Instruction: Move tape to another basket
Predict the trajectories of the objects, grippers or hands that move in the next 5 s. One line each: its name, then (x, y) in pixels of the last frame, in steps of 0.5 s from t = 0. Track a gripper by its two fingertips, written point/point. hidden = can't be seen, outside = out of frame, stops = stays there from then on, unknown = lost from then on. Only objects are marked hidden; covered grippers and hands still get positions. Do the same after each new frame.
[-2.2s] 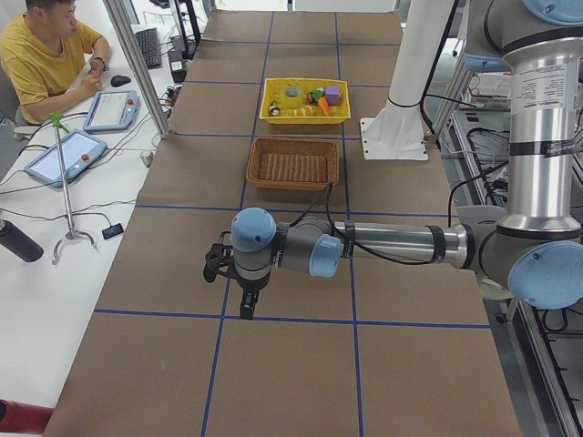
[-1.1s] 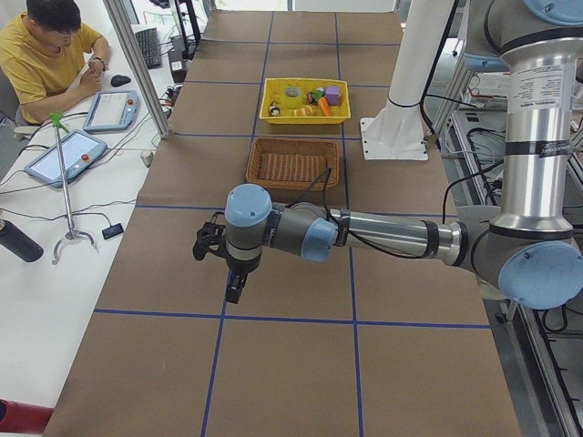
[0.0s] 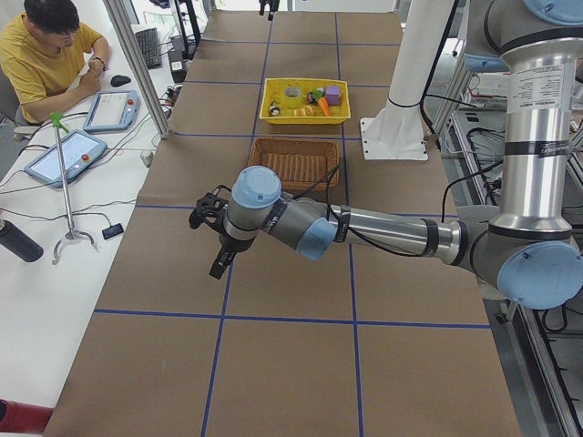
yellow tape roll: (291, 96) (291, 96) (291, 96) (291, 96) (291, 96) (291, 96) (280, 82) (270, 70) (264, 77) (260, 83) hidden
robot's left gripper: (217, 273)/(234, 246) (218, 275)/(235, 248) (218, 276)/(235, 248) (217, 276)/(235, 249) (218, 279)/(235, 252) (218, 281)/(235, 253) (217, 279)/(234, 252) (212, 244)/(231, 220) (222, 179)/(235, 155) (238, 127)/(249, 104) (249, 109)/(259, 87)
robot's right gripper: (269, 19)/(261, 14) (272, 56)/(265, 49) (282, 79)/(274, 69) (285, 85)/(276, 76) (288, 91)/(280, 84) (285, 94)/(283, 91) (276, 81)/(274, 79) (262, 65)/(261, 63) (256, 70)/(255, 69) (258, 86)/(256, 84) (261, 94)/(259, 92)

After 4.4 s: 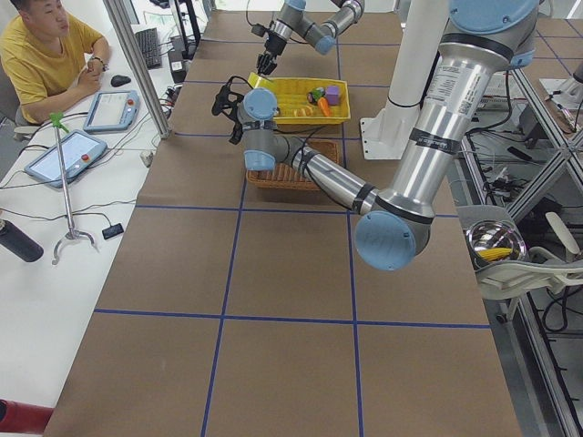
yellow tape roll: (260, 83) hidden hidden hidden hidden (261, 103) (265, 118) (268, 133) (271, 148) (275, 160) (276, 165)
robot's left gripper: (236, 132)/(246, 109) (248, 110)/(258, 88) (255, 109)/(265, 87) (259, 108)/(268, 88) (259, 107)/(265, 94) (258, 117)/(263, 104) (261, 135)/(262, 121) (261, 154)/(261, 140) (270, 157)/(270, 144) (272, 167)/(275, 149) (264, 176)/(269, 152)
robot's right gripper: (257, 84)/(256, 83) (261, 93)/(259, 92) (262, 95)/(260, 94) (262, 95)/(260, 94) (271, 89)/(263, 85) (265, 80)/(258, 74) (253, 51)/(248, 41) (263, 21)/(256, 12) (275, 11)/(268, 2) stops

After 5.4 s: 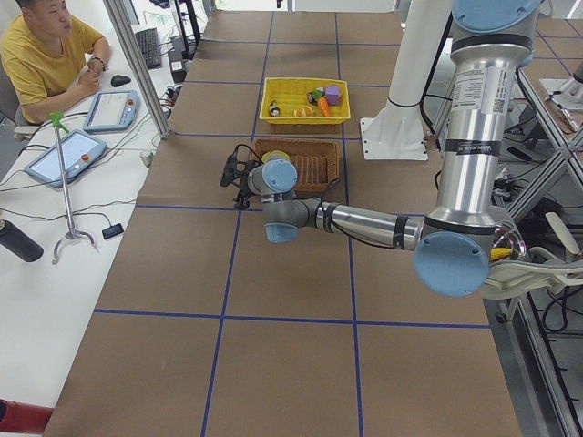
robot's left gripper: (238, 198)/(245, 173) (206, 249)/(220, 223) (211, 312)/(227, 281) (232, 335)/(245, 301) (237, 337)/(249, 302) (234, 335)/(248, 301) (234, 335)/(248, 301) (238, 338)/(252, 304) (242, 342)/(257, 309) stops
robot's right gripper: (278, 9)/(273, 0) (287, 6)/outside stops

